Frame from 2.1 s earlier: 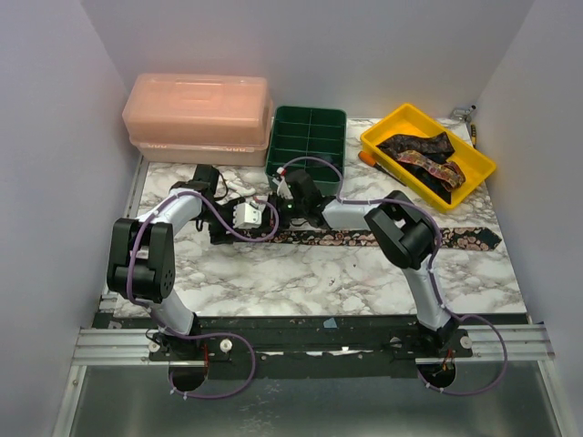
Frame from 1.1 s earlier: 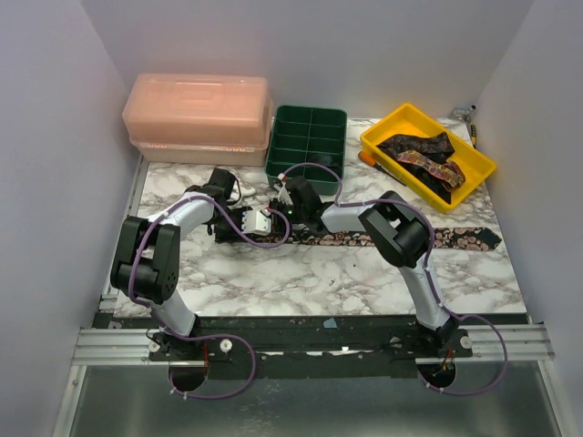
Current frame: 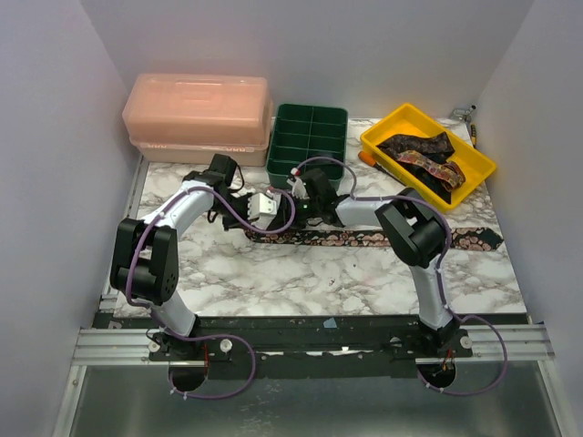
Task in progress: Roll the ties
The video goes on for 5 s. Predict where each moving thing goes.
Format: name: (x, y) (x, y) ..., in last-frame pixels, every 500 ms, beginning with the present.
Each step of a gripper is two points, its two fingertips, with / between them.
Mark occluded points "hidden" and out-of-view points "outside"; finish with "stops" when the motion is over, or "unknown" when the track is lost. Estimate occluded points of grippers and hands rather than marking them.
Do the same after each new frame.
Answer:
robot's left gripper: (249, 227)/(249, 228) (263, 226)/(263, 227) (272, 229)/(272, 229) (271, 231)/(271, 231) (271, 228)/(271, 229) (261, 230)/(260, 236) (266, 236)/(265, 238) (266, 228)/(263, 238) (259, 221)/(255, 240) (260, 226)/(255, 247) (259, 230)/(258, 237)

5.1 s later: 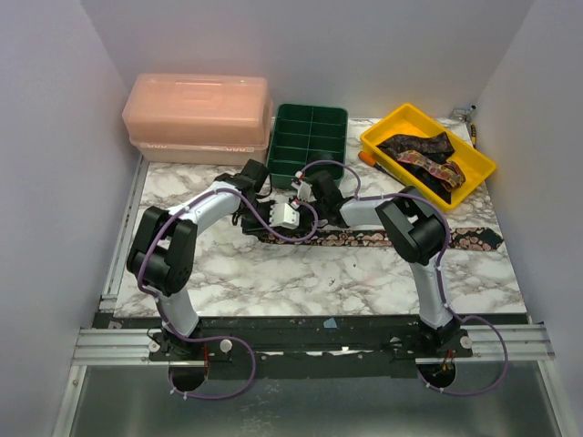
dark floral tie: (383, 238) (387, 239) (389, 239) (389, 239) (390, 239) (390, 239) (391, 239) (393, 238) (401, 238) (409, 237) (412, 237)
robot's left gripper: (262, 229)/(261, 236) (272, 230)/(272, 235) (274, 229)/(273, 233) (277, 232)/(277, 235) (281, 234)/(280, 238) (280, 236)/(279, 239) (282, 232)/(282, 235) (283, 231)/(283, 234) (283, 218)/(283, 238) (274, 194)/(284, 222) (294, 219)/(304, 245)
robot's right gripper: (276, 235)/(276, 235) (280, 233)/(282, 234) (285, 234)/(286, 234) (280, 236)/(280, 236) (282, 234)/(283, 235) (289, 231)/(294, 234) (286, 231)/(291, 235) (285, 231)/(286, 232) (294, 238)/(294, 238) (316, 240)/(316, 240) (322, 244)/(322, 244)

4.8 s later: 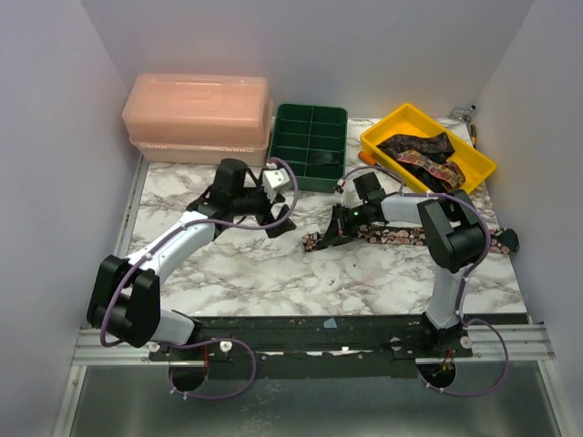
robot's left gripper: (284, 201)/(296, 226) (298, 223)/(307, 249) (308, 232)/(311, 245) (307, 234)/(309, 247) (313, 238)/(314, 243) (314, 238)/(315, 243) (314, 240)/(315, 245) (326, 243)/(326, 249) (325, 245)/(325, 250) (324, 245)/(324, 250) (319, 243)/(319, 250)
robot's right gripper: (322, 244)/(322, 244) (322, 244)/(322, 244) (317, 239)/(317, 239) (315, 234)/(315, 234) (323, 231)/(325, 232) (399, 231)/(402, 231) (431, 246)/(432, 245) (448, 242)/(452, 241) (409, 217)/(418, 215) (368, 226)/(382, 219) (379, 248)/(385, 223)

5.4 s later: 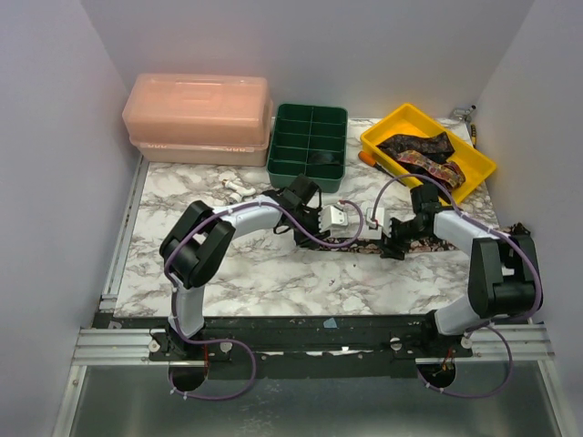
robot's left gripper: (317, 241)/(318, 248) (316, 238)/(317, 245) (317, 237)/(318, 244) (317, 232)/(318, 239) (318, 234)/(318, 241) (317, 233)/(318, 244) (316, 220)/(319, 246) (321, 225)/(323, 250) (323, 224)/(329, 243) (320, 233)/(322, 242) (318, 234)/(320, 242)
robot's right gripper: (382, 255)/(384, 240) (387, 247)/(392, 225) (377, 199)/(398, 188) (340, 221)/(349, 226) (324, 228)/(331, 233) (325, 232)/(325, 232) (328, 237)/(328, 237) (323, 232)/(323, 232) (319, 227)/(319, 227) (323, 231)/(323, 231) (332, 237)/(332, 237)

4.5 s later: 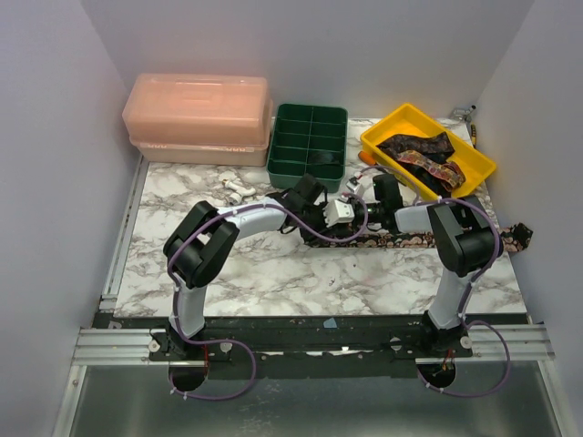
robot's left gripper: (320, 232)/(323, 242) (318, 234)/(320, 242) (308, 216)/(314, 232) (315, 230)/(319, 248) (317, 237)/(320, 248) (338, 230)/(341, 239) (319, 237)/(326, 256) (314, 240)/(320, 256) (329, 234)/(332, 242) (326, 241)/(328, 249) (324, 240)/(326, 247)
robot's right gripper: (323, 230)/(323, 230) (332, 237)/(332, 237) (334, 237)/(334, 237) (335, 238)/(335, 238) (335, 238)/(335, 238) (335, 238)/(335, 238) (334, 240)/(334, 240) (334, 241)/(334, 241) (328, 241)/(328, 241) (327, 241)/(327, 241) (338, 230)/(344, 231)

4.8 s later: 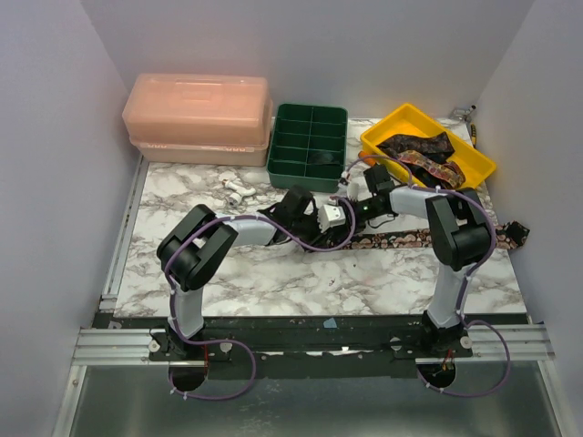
robot's right gripper: (330, 237)/(332, 237) (328, 235)/(335, 236) (328, 240)/(329, 240) (334, 245)/(334, 245) stops

